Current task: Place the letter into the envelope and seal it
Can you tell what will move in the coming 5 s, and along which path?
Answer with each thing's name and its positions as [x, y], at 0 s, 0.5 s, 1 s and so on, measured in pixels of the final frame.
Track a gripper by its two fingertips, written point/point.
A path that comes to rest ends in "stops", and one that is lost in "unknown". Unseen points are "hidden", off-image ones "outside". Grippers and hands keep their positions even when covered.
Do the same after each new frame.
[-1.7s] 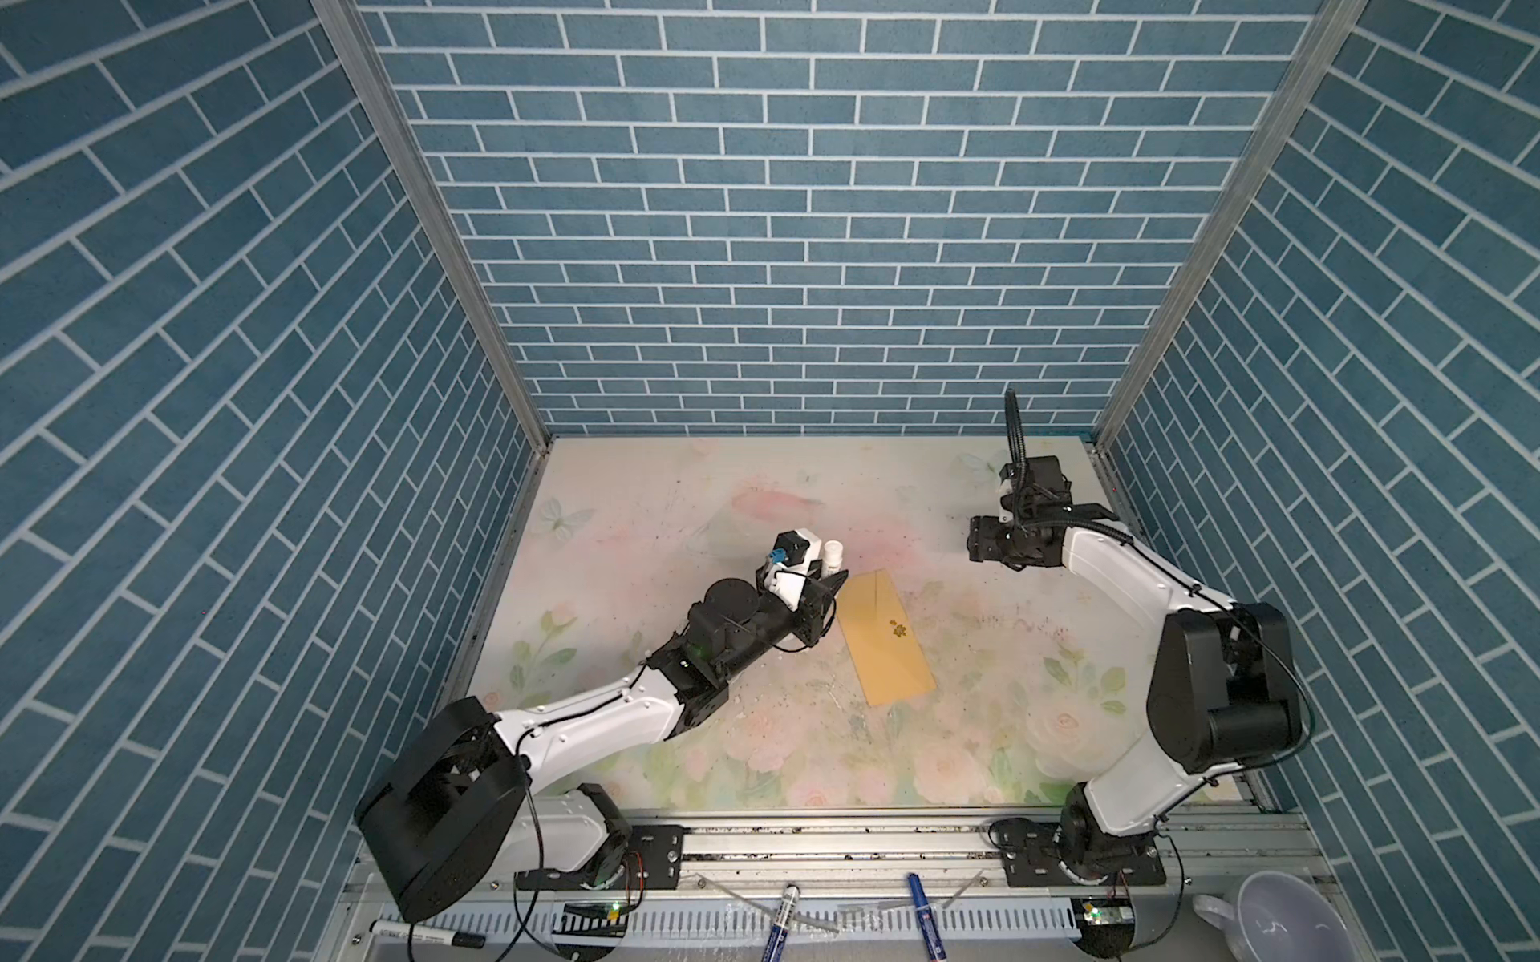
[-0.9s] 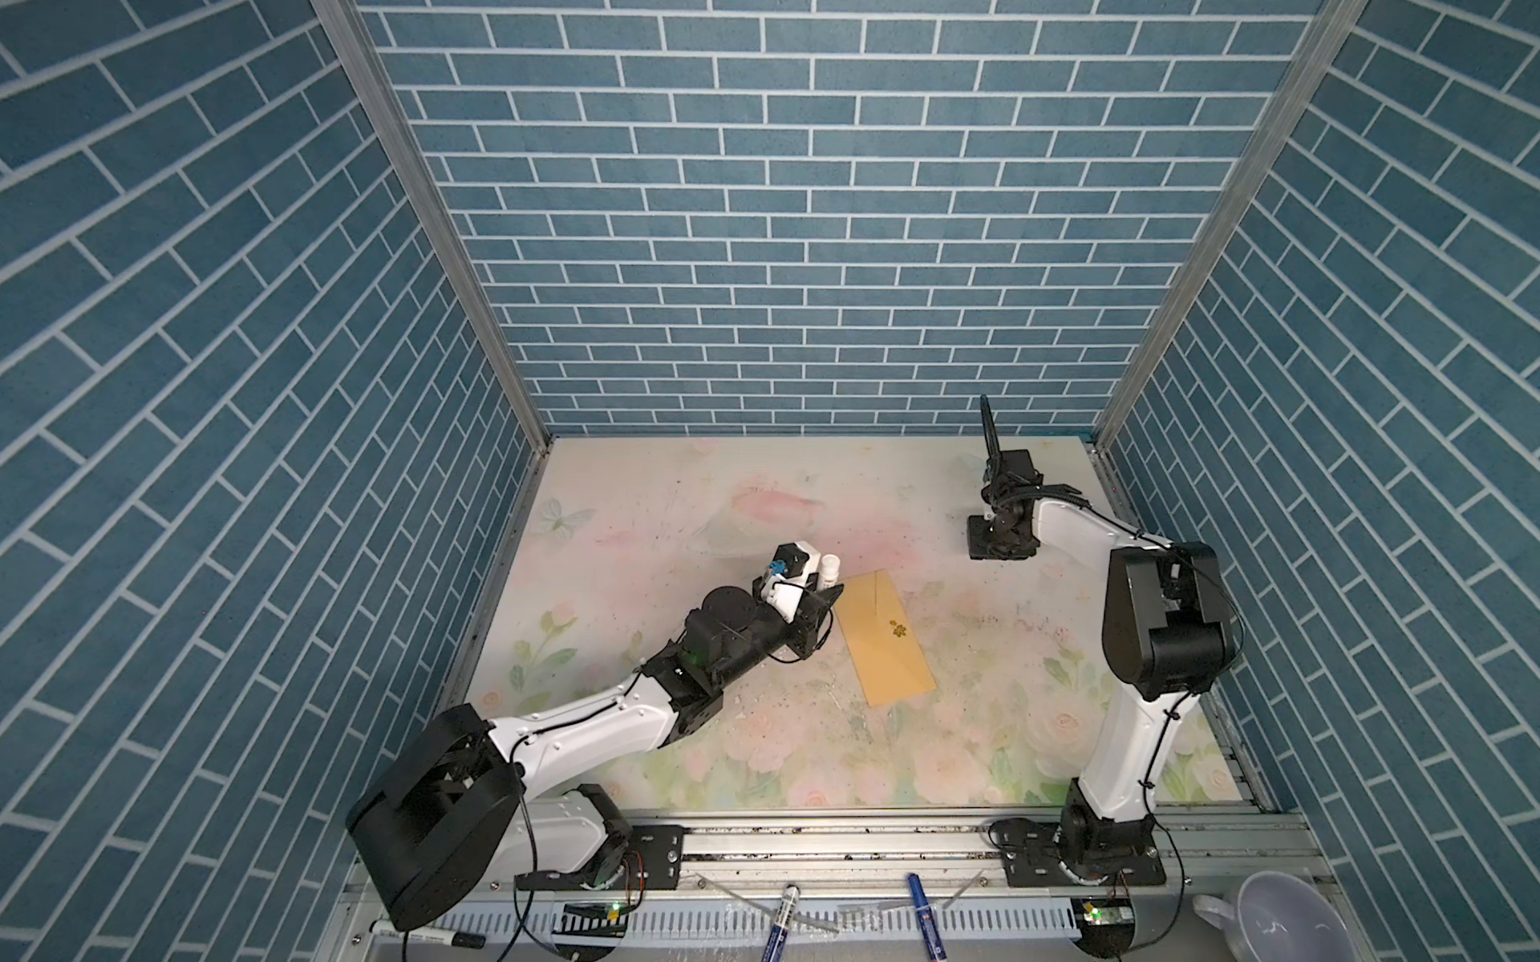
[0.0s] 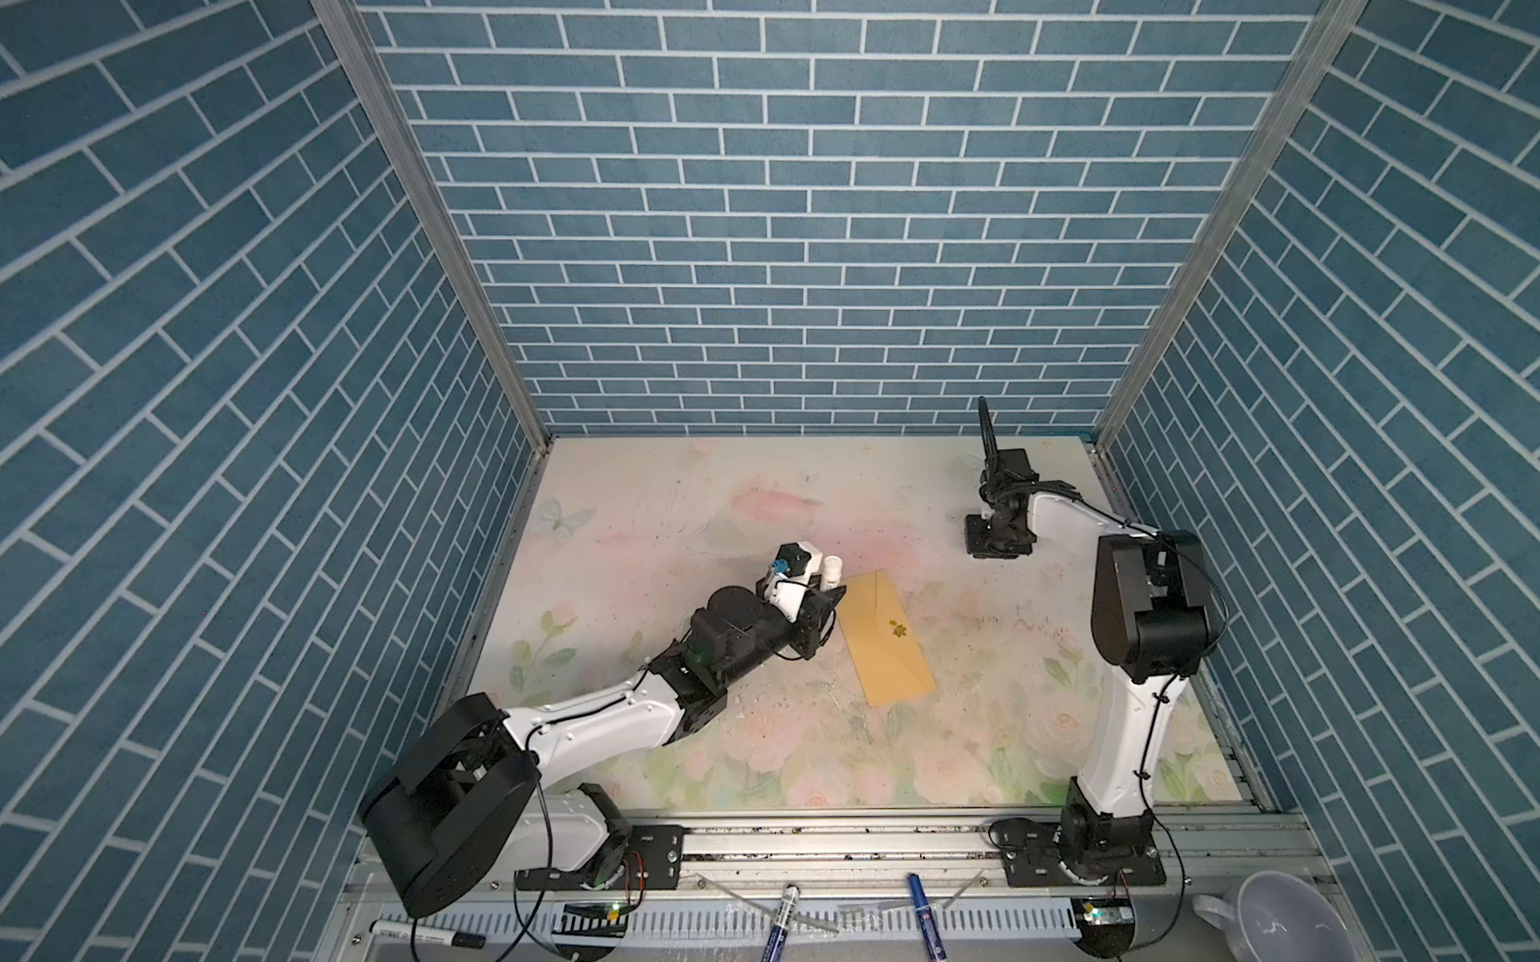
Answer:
white glue stick: [828, 580] [831, 585] [840, 596] [846, 610] stops
clear glue stick cap: hidden hidden [972, 510] [930, 554] [896, 586] [878, 600] [872, 603] stops
robot's left gripper: [832, 578]/[844, 589] [835, 579]/[847, 590] [848, 592]/[859, 605] [855, 603]/[864, 618] [859, 611]/[867, 626] stops
robot's right gripper: [974, 549]/[989, 550] [976, 546]/[989, 547] [978, 499]/[990, 499] [930, 550]/[940, 546] [899, 584]/[908, 578] [880, 598]/[889, 592] [871, 603]/[880, 596] [869, 602]/[878, 595] [879, 596]/[888, 589] [870, 601]/[879, 594] [865, 604]/[874, 596]

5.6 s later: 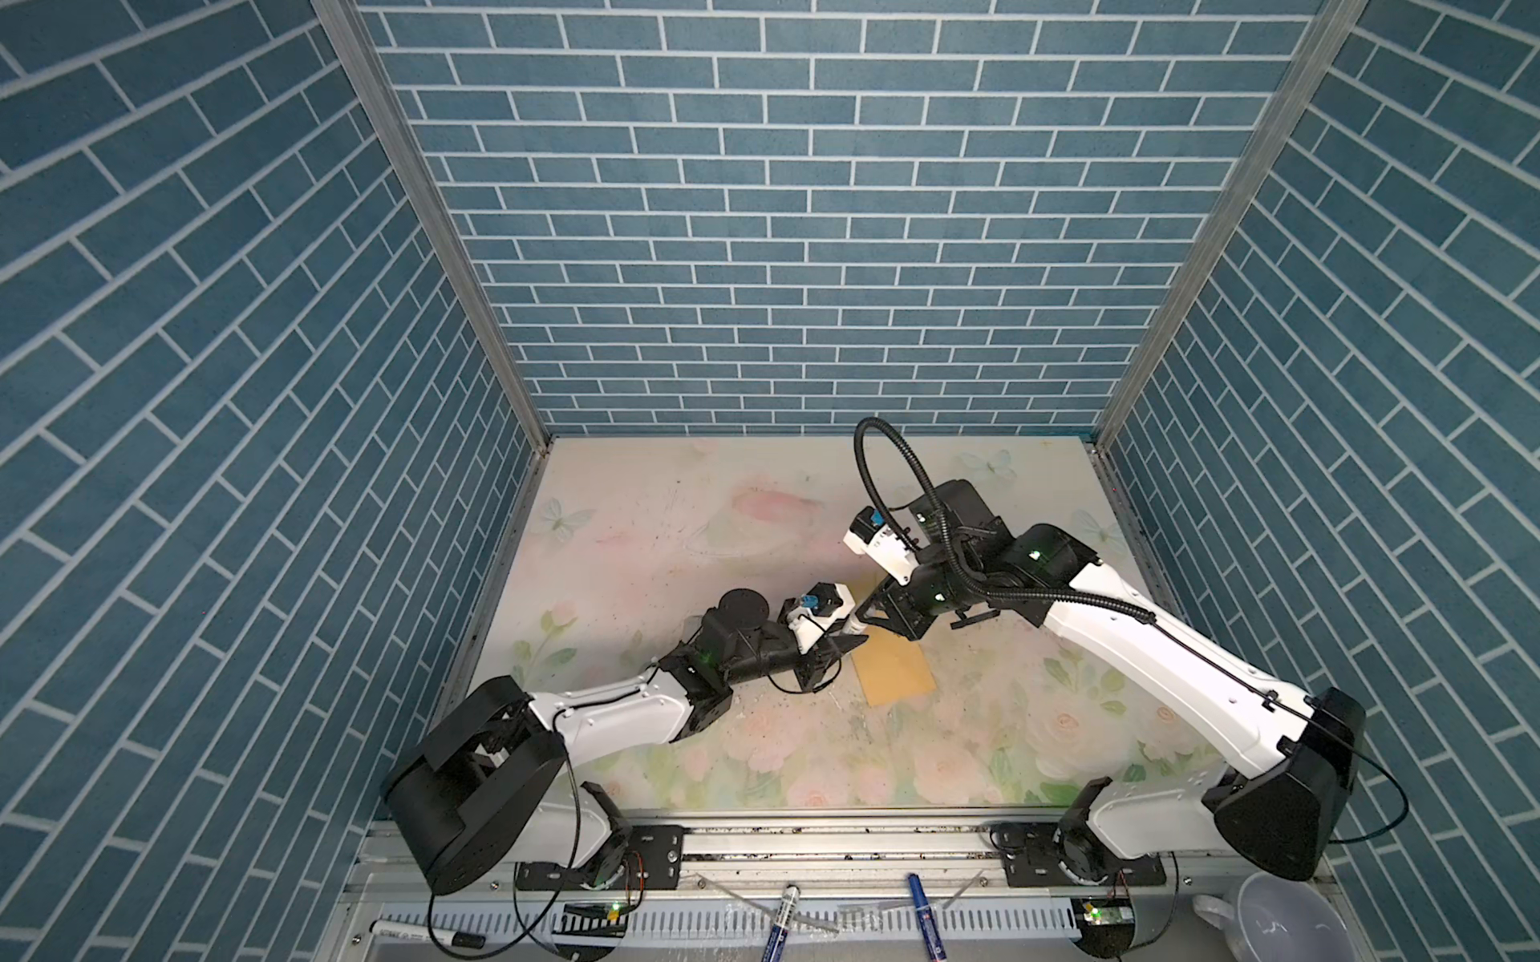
white glue stick: [847, 628] [837, 639] [827, 650] [823, 648] [830, 580] hidden hidden [782, 587] stops
clear glue stick cap: [859, 618] [849, 630] [839, 640] [835, 634] [835, 565] hidden hidden hidden hidden hidden hidden
robot's left gripper: [860, 621]/[867, 637] [852, 632]/[860, 647] [840, 649]/[848, 663] [837, 644]/[846, 658] [833, 580]/[844, 591] [804, 558]/[819, 562] [778, 586]/[792, 586] [780, 588]/[793, 587] [776, 588]/[792, 587] [773, 585]/[797, 582] [759, 558]/[801, 552]
robot's right gripper: [859, 617]/[867, 608] [851, 629]/[859, 619] [838, 646]/[847, 637] [835, 638]/[843, 630] [851, 576]/[882, 545] [880, 571]/[935, 534] [905, 567]/[965, 545] [912, 570]/[971, 554] stops

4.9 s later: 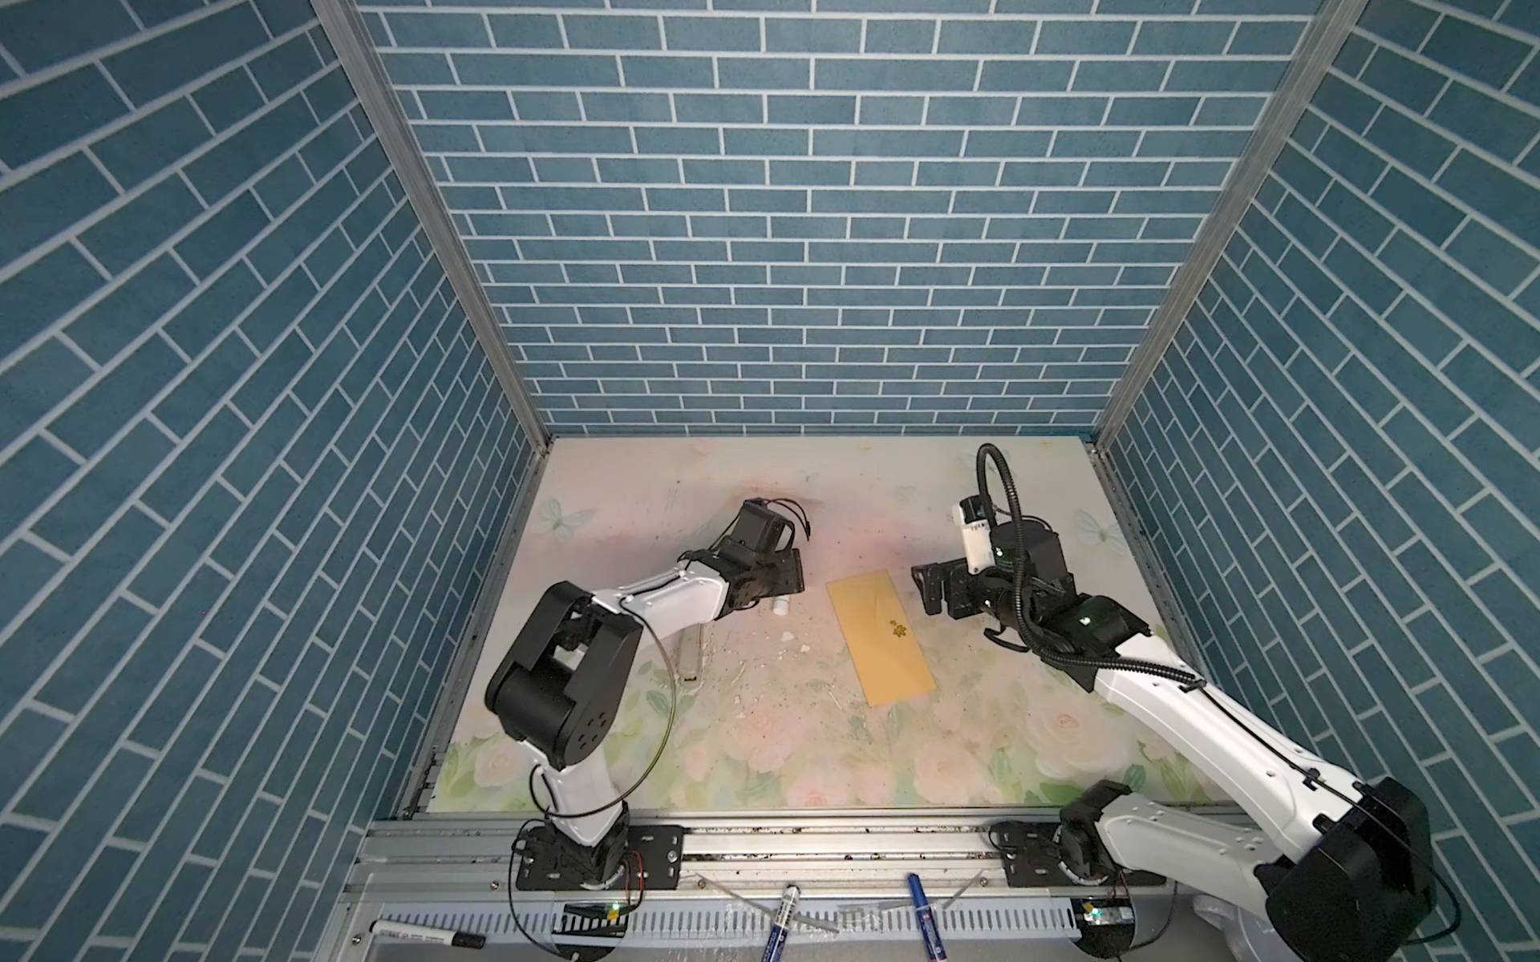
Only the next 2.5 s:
robot's left gripper: [764, 574]/[800, 569] [668, 524]/[735, 525] [576, 586]/[645, 580] [587, 586]/[650, 582] [600, 558]/[660, 557] [599, 559]/[658, 559]
robot's right gripper: [915, 570]/[973, 558] [973, 554]/[1037, 552] [1048, 575]/[1113, 591] [1038, 566]/[1098, 577] [1029, 564]/[1088, 574] [1022, 563]/[1080, 570]

